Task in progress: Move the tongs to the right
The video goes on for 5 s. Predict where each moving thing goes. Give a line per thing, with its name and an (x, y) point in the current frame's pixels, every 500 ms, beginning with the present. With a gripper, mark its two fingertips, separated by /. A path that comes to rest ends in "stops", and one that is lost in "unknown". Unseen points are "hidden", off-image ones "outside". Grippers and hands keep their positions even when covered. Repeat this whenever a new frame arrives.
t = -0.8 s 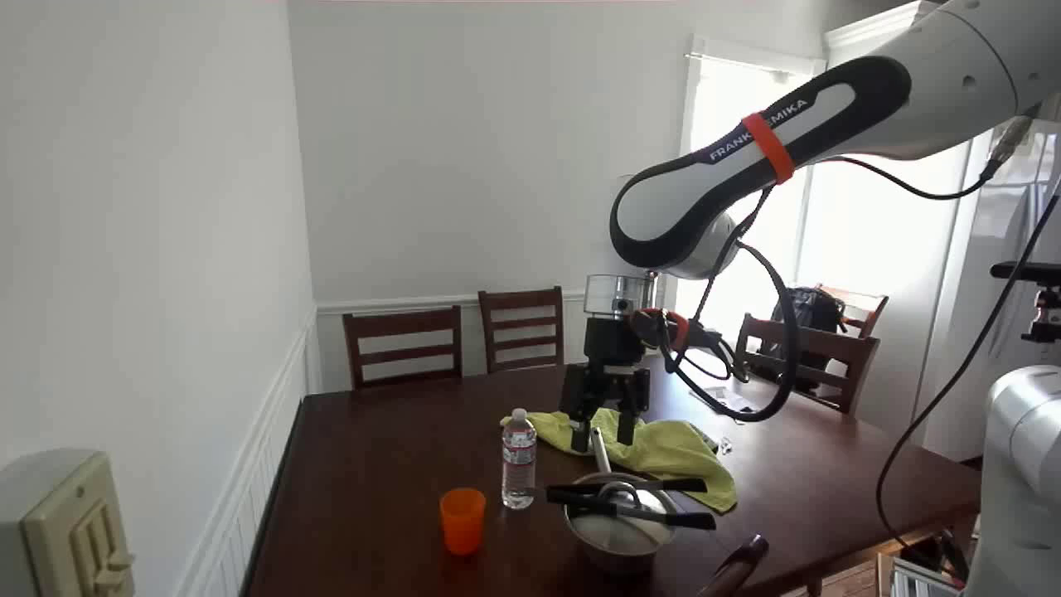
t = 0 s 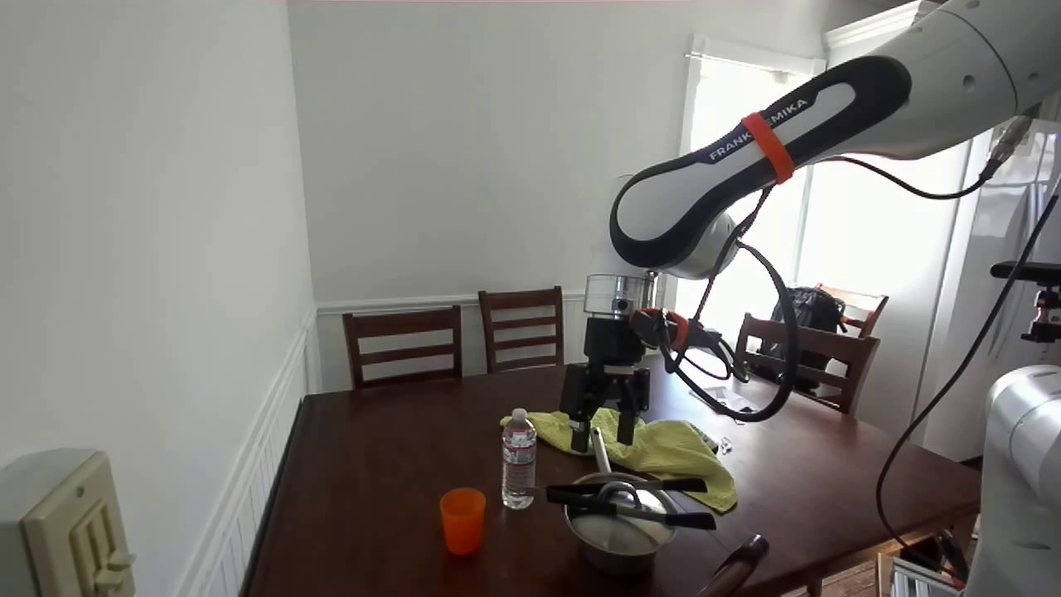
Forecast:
gripper: (622, 442)/(580, 449) (622, 442)/(580, 449) (622, 442)/(580, 449) (622, 435)/(579, 441) (636, 390)/(594, 393) (567, 436)/(522, 450) (561, 455)/(518, 474) (604, 452)/(579, 482) (588, 431)/(581, 458) (563, 434)/(554, 461) (551, 446)/(539, 477)

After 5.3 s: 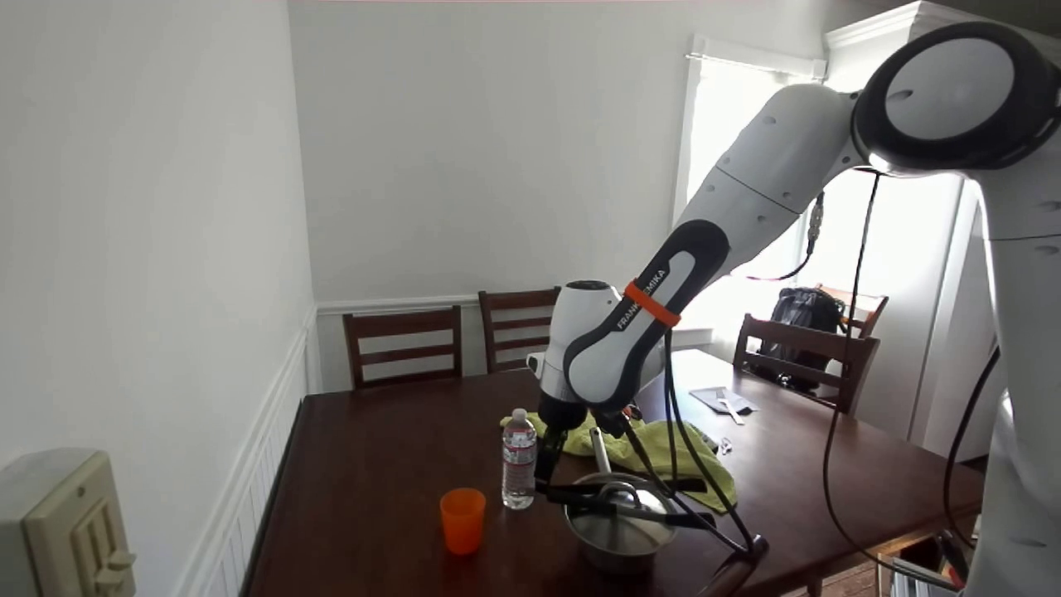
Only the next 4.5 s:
black tongs: (630, 499) (630, 499) (630, 502) (633, 498) (637, 481) (641, 456) (710, 446) (738, 455) (743, 464) (744, 451)
gripper: (551, 460)/(540, 488) (554, 481)/(547, 499) (553, 490)/(550, 500) (563, 475)/(561, 485) (560, 453)/(560, 462) (588, 412)/(587, 422) (669, 385)/(665, 393) (703, 394)/(697, 399) (733, 402)/(724, 403) (754, 393)/(738, 390)

